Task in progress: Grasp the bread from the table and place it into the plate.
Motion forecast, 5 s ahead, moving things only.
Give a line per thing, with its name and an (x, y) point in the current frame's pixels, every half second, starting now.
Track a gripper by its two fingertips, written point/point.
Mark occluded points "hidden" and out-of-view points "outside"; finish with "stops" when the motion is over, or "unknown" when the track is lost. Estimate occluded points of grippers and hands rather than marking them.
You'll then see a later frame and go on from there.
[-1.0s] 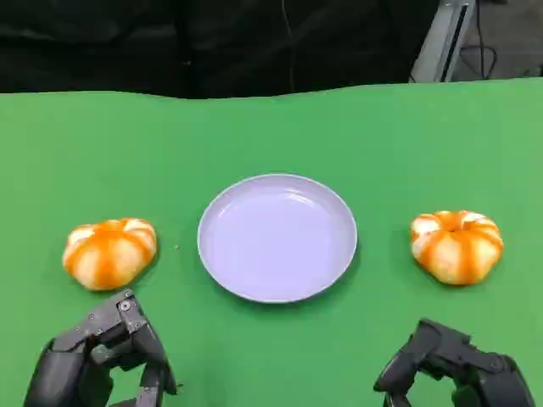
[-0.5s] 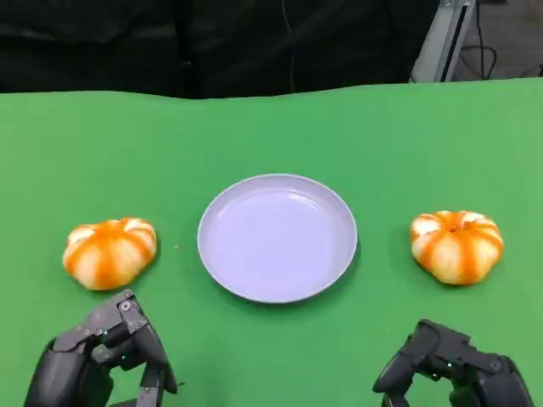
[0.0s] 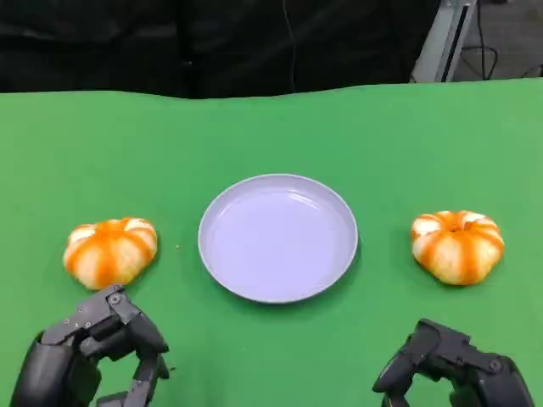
orange striped bread roll: (110, 253) (110, 253) (110, 253) (110, 253) (110, 253) (110, 253) (135, 229) (167, 197) (231, 187) (286, 211) (293, 243)
left gripper: (154, 355)/(166, 349) (173, 340)/(191, 298) (136, 307)/(152, 212) (131, 296)/(141, 207) (130, 279)/(129, 208) (130, 270)/(134, 220) (154, 257)/(158, 214) (182, 224)/(187, 178) (242, 217)/(251, 169) (288, 230)/(305, 173) (281, 246)/(303, 167)

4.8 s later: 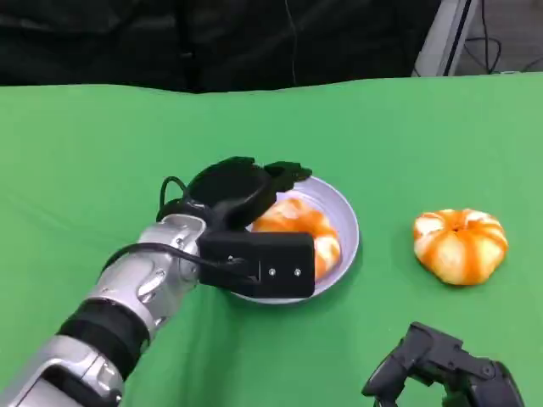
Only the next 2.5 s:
orange striped bread roll: (295, 240) (290, 247) (285, 254) stops
left gripper: (286, 242)/(311, 172) (273, 252)/(292, 159) (256, 263)/(269, 163) (209, 302)/(227, 257) (158, 361)/(179, 370) (160, 363)/(176, 397)

